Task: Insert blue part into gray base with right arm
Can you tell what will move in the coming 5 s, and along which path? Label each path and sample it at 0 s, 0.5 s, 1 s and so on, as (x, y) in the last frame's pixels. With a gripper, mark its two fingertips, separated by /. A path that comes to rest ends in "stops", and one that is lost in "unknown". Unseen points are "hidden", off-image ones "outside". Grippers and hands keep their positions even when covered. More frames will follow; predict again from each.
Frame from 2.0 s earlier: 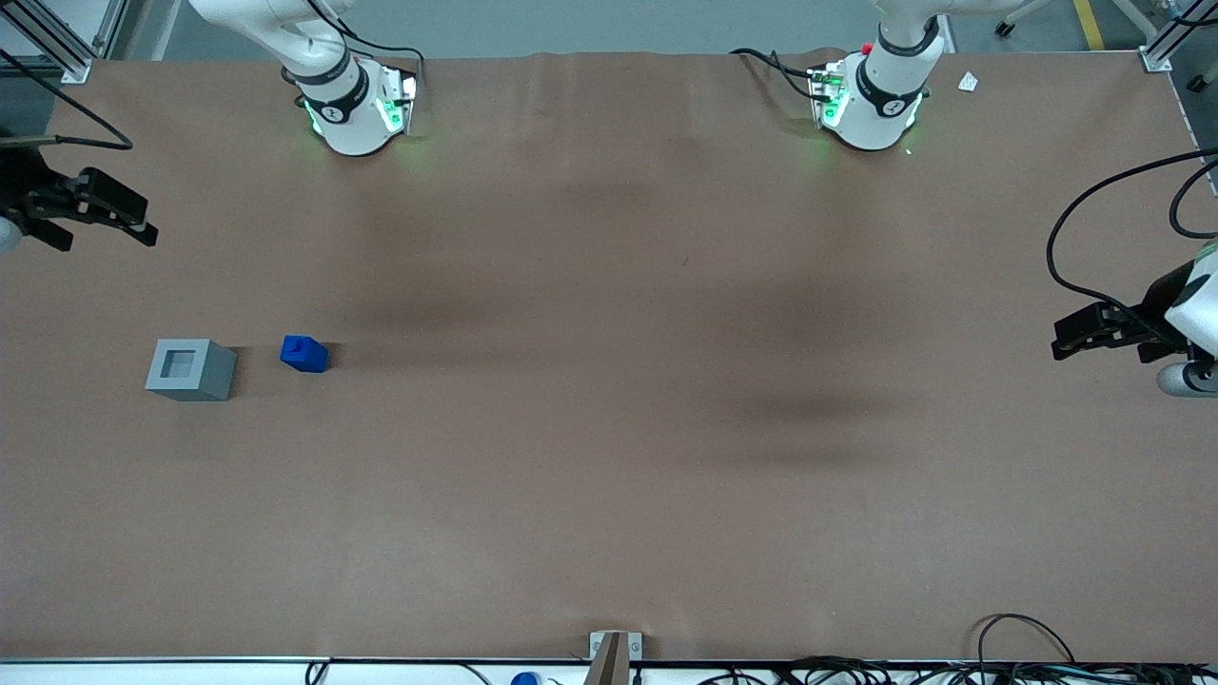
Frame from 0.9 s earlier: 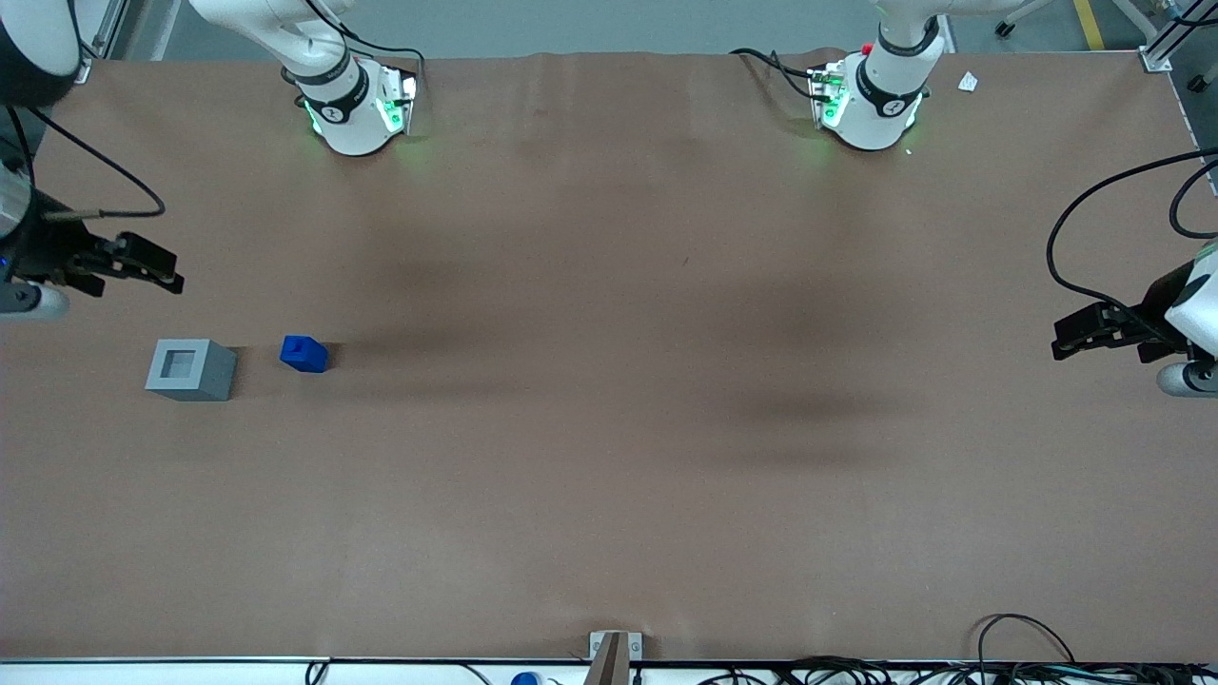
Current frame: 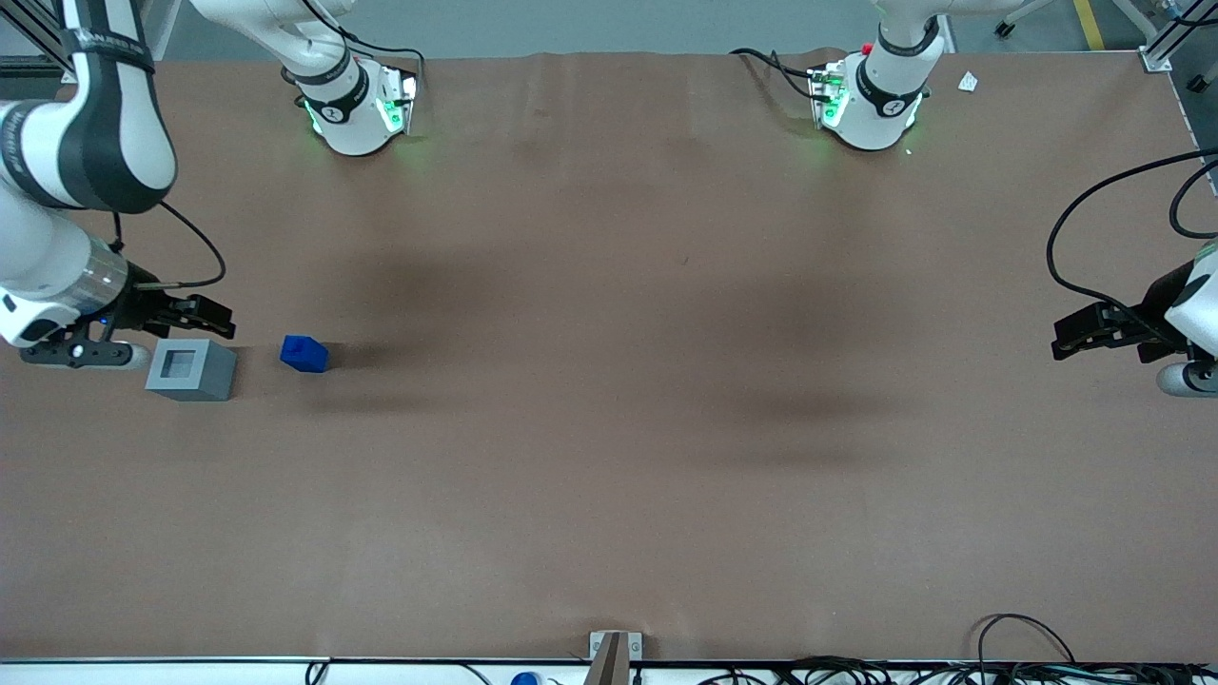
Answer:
blue block part: (304, 354) (304, 354) (304, 354) (304, 354) (304, 354) (306, 355) (273, 360) (184, 362) (167, 362) stops
gripper: (172, 332)/(231, 333) (205, 340)/(260, 340) (222, 352)/(275, 352) (240, 349)/(292, 350) (266, 347)/(312, 349) (285, 349)/(314, 350) (267, 354)/(293, 354) (161, 357)/(189, 357) (140, 357)/(169, 356) stops

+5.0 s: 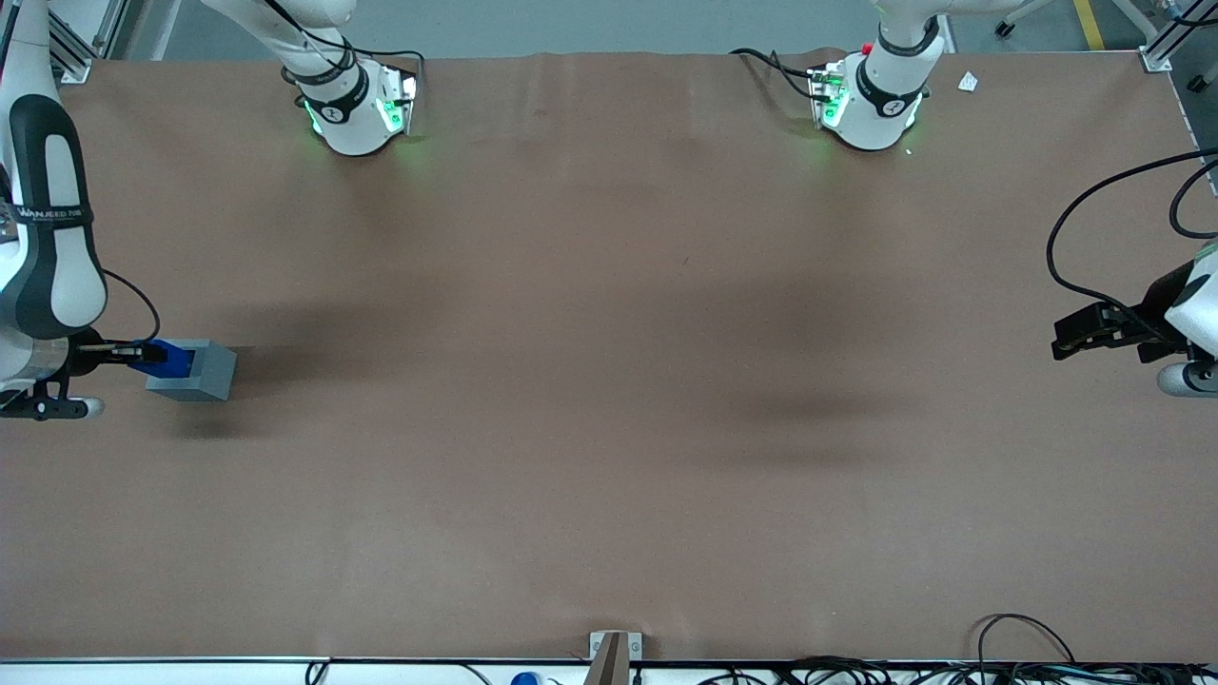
gripper: (136, 355)/(164, 355) (138, 352)/(165, 352) (142, 353)/(169, 352) (142, 352)/(169, 352) (141, 354)/(169, 354) (145, 357)/(173, 357) (120, 360)/(172, 360) (75, 341)/(132, 338) (70, 288)/(135, 288) (93, 244)/(167, 245) (99, 232)/(175, 228)

